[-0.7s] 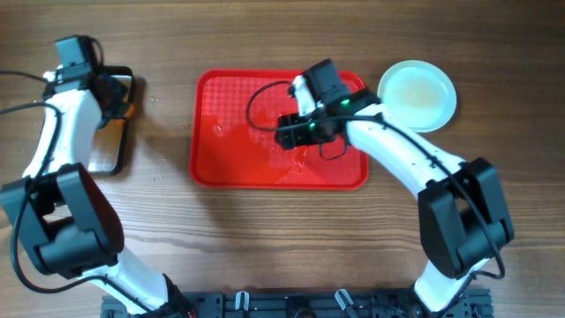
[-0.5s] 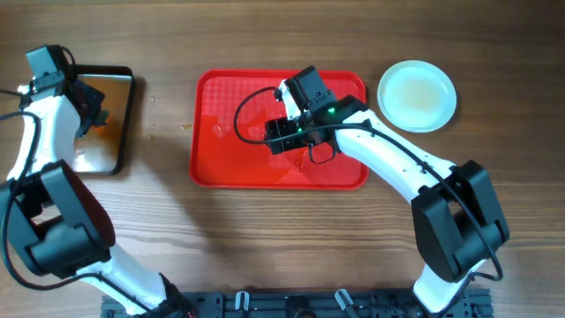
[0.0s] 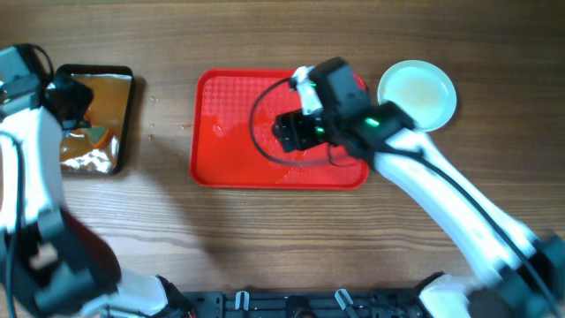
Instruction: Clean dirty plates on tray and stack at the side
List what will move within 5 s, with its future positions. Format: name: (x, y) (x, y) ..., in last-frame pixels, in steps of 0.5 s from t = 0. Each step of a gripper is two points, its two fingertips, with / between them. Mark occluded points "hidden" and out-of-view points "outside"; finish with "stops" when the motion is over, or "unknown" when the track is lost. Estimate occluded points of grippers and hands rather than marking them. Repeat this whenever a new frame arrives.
robot's left gripper: (79, 112)/(86, 99) (87, 107)/(107, 67) (87, 107)/(107, 67) (88, 107)/(107, 66) (89, 107)/(107, 66) (89, 107)/(107, 66) (85, 110)/(105, 69) (158, 188)/(190, 162) (165, 174)/(199, 167) (147, 171)/(188, 166) (140, 168)/(189, 168)
robot's right gripper: (274, 131)/(306, 120) (331, 163)/(379, 153) (330, 150)/(379, 143) (394, 163)/(434, 167) (402, 160)/(444, 159) (398, 164)/(446, 158) stops

